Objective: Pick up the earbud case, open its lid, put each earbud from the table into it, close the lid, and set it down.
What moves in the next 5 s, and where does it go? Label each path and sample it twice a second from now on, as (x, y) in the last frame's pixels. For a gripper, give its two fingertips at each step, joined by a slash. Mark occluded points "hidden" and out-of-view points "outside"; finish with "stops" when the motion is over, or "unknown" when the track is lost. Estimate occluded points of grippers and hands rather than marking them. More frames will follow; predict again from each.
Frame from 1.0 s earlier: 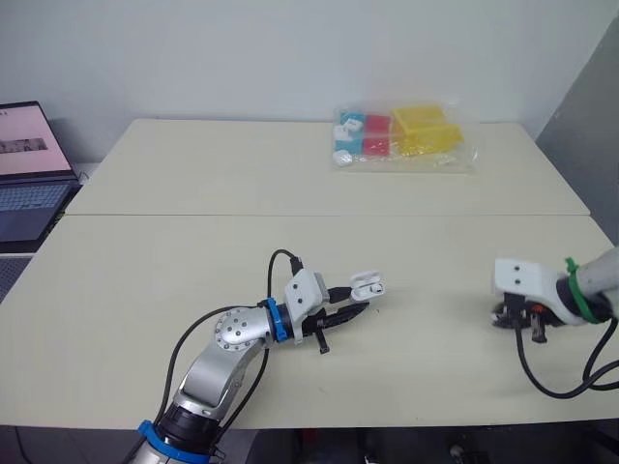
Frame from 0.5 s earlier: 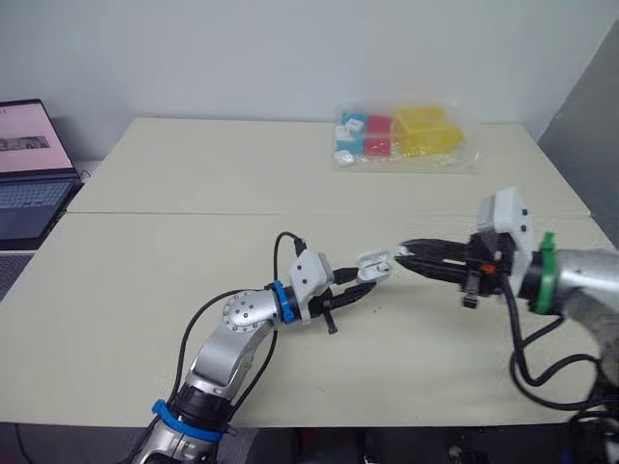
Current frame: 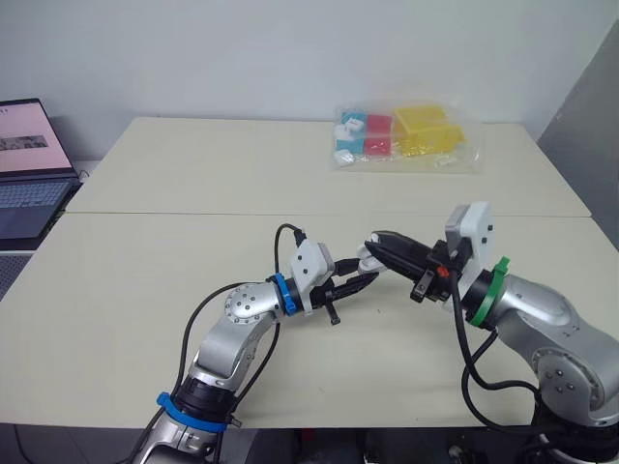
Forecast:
white earbud case: (372, 259) (369, 255) (367, 254) (365, 257) (365, 259) (365, 261) (366, 260) (375, 261) (378, 263) (378, 268) (379, 270)
white earbud: (372, 239) (364, 251) (361, 252) (357, 255) (356, 258) (359, 262) (362, 262) (371, 261) (374, 264) hidden hidden
white earbud: hidden hidden hidden hidden hidden (374, 260) (375, 260) (385, 259) (389, 262) hidden hidden
left gripper: (379, 274)/(368, 262) (374, 272)/(364, 260) (370, 272)/(361, 260) (367, 275)/(358, 263) (367, 277)/(358, 265) (367, 277)/(359, 266) (370, 275)/(360, 264) (377, 275)/(368, 263) (380, 279)/(371, 266) stops
right gripper: (365, 243)/(373, 232) (357, 256)/(366, 245) (354, 256)/(364, 247) (348, 259)/(358, 248) (348, 262)/(357, 252) (343, 275)/(369, 244) (369, 263)/(398, 218) (393, 215)/(400, 203) (383, 233)/(385, 230) (380, 249)/(382, 246) (390, 254)/(392, 251)

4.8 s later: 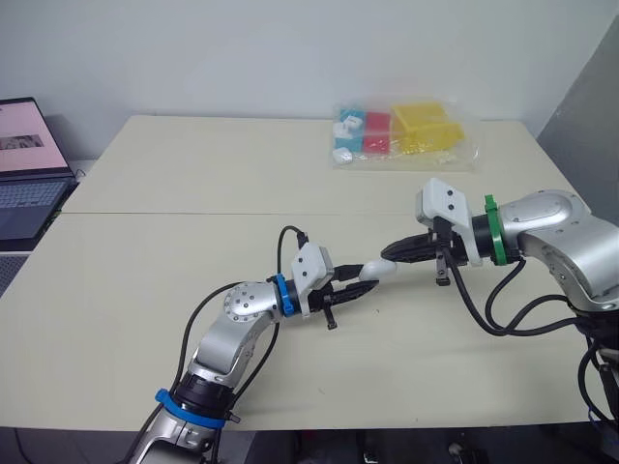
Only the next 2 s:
white earbud case: (377, 271) (382, 269) (379, 287) (363, 294) (354, 292)
left gripper: (379, 281)/(370, 269) (381, 280)/(372, 269) (383, 295)/(373, 285) (359, 309)/(344, 293) (338, 318)/(315, 292)
right gripper: (380, 255)/(382, 252) (405, 252)/(407, 249) (418, 289)/(420, 286) stops

